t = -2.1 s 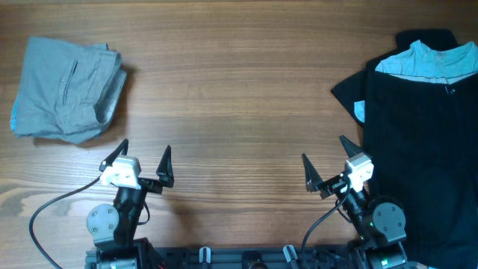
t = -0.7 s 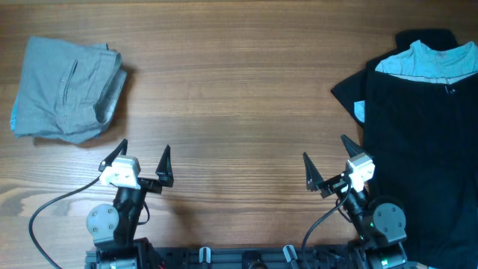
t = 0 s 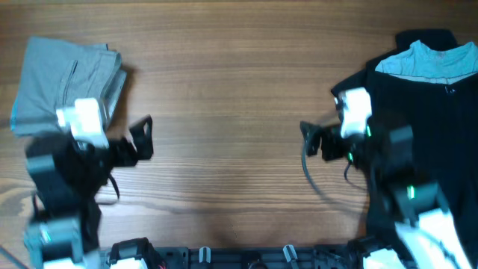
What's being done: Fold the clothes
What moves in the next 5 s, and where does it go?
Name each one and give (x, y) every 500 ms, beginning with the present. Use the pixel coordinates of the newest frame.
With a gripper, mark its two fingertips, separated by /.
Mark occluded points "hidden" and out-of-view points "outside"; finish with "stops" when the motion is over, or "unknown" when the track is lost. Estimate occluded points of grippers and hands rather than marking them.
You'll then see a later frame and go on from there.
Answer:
black shorts: (427, 166) (427, 166) (427, 166) (421, 159) (306, 134) (306, 134) (305, 134) (258, 125) (258, 125) (233, 112) (207, 98)
robot's left gripper: (107, 122)/(149, 120) (112, 99)/(151, 94) (112, 95)/(151, 90) (113, 95)/(150, 91) (92, 100)/(138, 97) (220, 91)/(240, 102) (236, 101)/(240, 103) (140, 82)/(143, 81) (201, 67)/(214, 71) (169, 73)/(169, 73) (156, 81)/(165, 79)
robot's right gripper: (302, 125)/(340, 117) (365, 70)/(393, 83) (376, 84)/(378, 85) (397, 49)/(398, 49) (201, 120)/(214, 108) (334, 67)/(358, 69) (328, 76)/(349, 79) (328, 75)/(349, 79) (318, 91)/(336, 96) (318, 89)/(340, 94) (303, 107)/(322, 113)

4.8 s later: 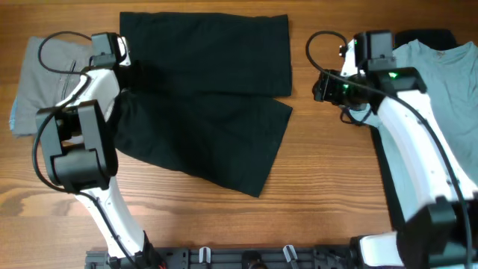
black shorts: (204, 97) (210, 99) (223, 99) (237, 99) (237, 99) (237, 98) (237, 96) (237, 94) (238, 99) (229, 100) (223, 101)
robot's left gripper: (139, 76)/(139, 76) (135, 59)/(149, 56) (110, 104)/(152, 97) (142, 168)/(156, 161) (140, 168)/(149, 163) (147, 167)/(147, 166) (146, 167)/(146, 166) (145, 162)/(145, 162) (128, 167)/(128, 167) (134, 144)/(134, 144) (105, 134)/(132, 117)
robot's right gripper: (316, 88)/(338, 94) (296, 113)/(311, 116) (337, 93)/(345, 96) (340, 94)/(363, 103) (326, 135)/(347, 145) (310, 175)/(323, 184) (311, 174)/(322, 185) (336, 163)/(337, 164) (358, 111)/(359, 111) (307, 39)/(307, 40) (289, 57)/(316, 65)

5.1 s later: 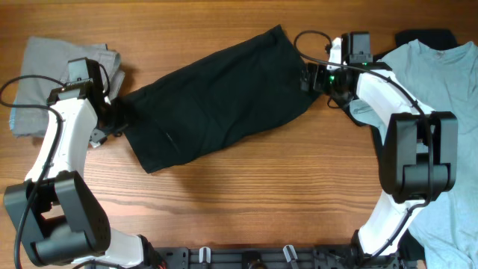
black shorts: (223, 101) (222, 102) (238, 122) (238, 122) (238, 122) (238, 122) (238, 122) (249, 120) (249, 122) (269, 131) (273, 131)
robot's left gripper: (108, 136)/(135, 119) (116, 149)/(145, 134) (116, 146)/(145, 132) (115, 141)/(144, 127) (115, 141)/(144, 127) (115, 141)/(144, 127) (115, 142)/(144, 127) (115, 142)/(145, 127) (133, 126)/(144, 121) (139, 136)/(163, 126) (191, 130)/(203, 127)
robot's right gripper: (301, 76)/(330, 83) (310, 91)/(312, 91) (326, 83)/(348, 89) (301, 77)/(315, 78) (312, 65)/(328, 66) (300, 67)/(316, 66) (305, 70)/(306, 70) (326, 58)/(328, 58) (317, 109)/(320, 110) (348, 150)/(351, 152) (339, 122)/(343, 124)

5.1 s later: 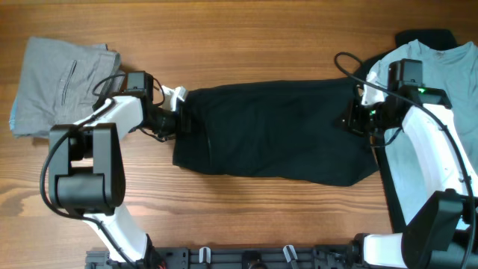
black shorts: (274, 132) (210, 144) (228, 154) (231, 153) (232, 153) (240, 153) (252, 152) (261, 152) (263, 152) (267, 153) (273, 154)
robot's left gripper: (196, 131)/(205, 128) (143, 120)/(144, 120) (229, 133)/(230, 133) (219, 151)/(256, 150) (208, 128)/(208, 128) (209, 144)/(216, 143) (210, 145)/(213, 145) (222, 176)/(222, 176) (206, 172)/(206, 172) (229, 167)/(229, 167) (210, 159)/(210, 159)
robot's right gripper: (336, 121)/(340, 123) (334, 119)/(339, 121) (334, 119)/(339, 121) (329, 124)/(338, 127) (256, 146)/(281, 141) (290, 141)/(305, 139) (282, 187)/(286, 187) (282, 128)/(290, 129) (295, 148)/(328, 151) (299, 161)/(337, 166) (290, 153)/(326, 162)

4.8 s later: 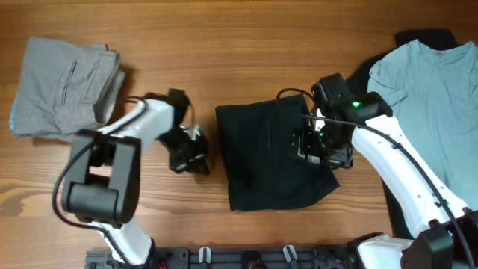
black shorts: (273, 154) (273, 154) (277, 150) (295, 129) (302, 123) (296, 123) (278, 124) (269, 124) (268, 124) (267, 123) (255, 117)
robot's left gripper: (213, 175)/(213, 175) (246, 176)/(246, 176) (234, 189)/(234, 189) (229, 185)/(229, 185) (255, 129)/(258, 128) (215, 111)/(221, 109) (200, 117)/(213, 113) (225, 151)/(236, 149) (233, 162)/(233, 162) (181, 101)/(185, 98) (252, 158)/(252, 158)
robot's right gripper: (292, 153)/(329, 161) (291, 155)/(328, 164) (309, 123)/(347, 131) (323, 120)/(364, 125) (341, 103)/(377, 118) (309, 162)/(333, 173) (236, 130)/(249, 131) (292, 118)/(302, 121) (315, 99)/(322, 99) (297, 91)/(305, 91) (332, 96)/(341, 98)

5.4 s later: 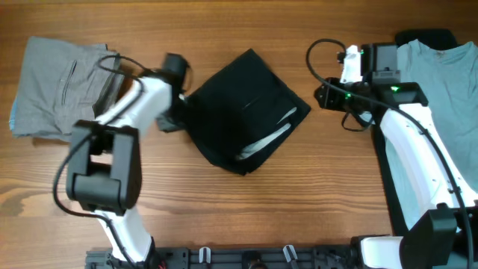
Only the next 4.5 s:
black shorts: (244, 112) (244, 112) (244, 112) (241, 112) (249, 111) (223, 111) (169, 101) (111, 88) (78, 82) (80, 84)
robot's left gripper: (184, 127)/(188, 126) (180, 114)/(199, 113) (181, 109)/(205, 110) (166, 122)/(191, 108) (225, 134)/(241, 114) (212, 136)/(212, 135) (94, 26)/(94, 25) (40, 126)/(56, 93) (66, 98)/(66, 98) (67, 91)/(113, 86)
robot's right gripper: (316, 92)/(327, 94) (307, 89)/(321, 90) (308, 86)/(318, 87) (283, 115)/(286, 115) (283, 115)/(287, 116) (295, 115)/(297, 115) (304, 111)/(306, 111) (305, 116)/(307, 117) (299, 113)/(306, 113) (303, 99)/(340, 92)

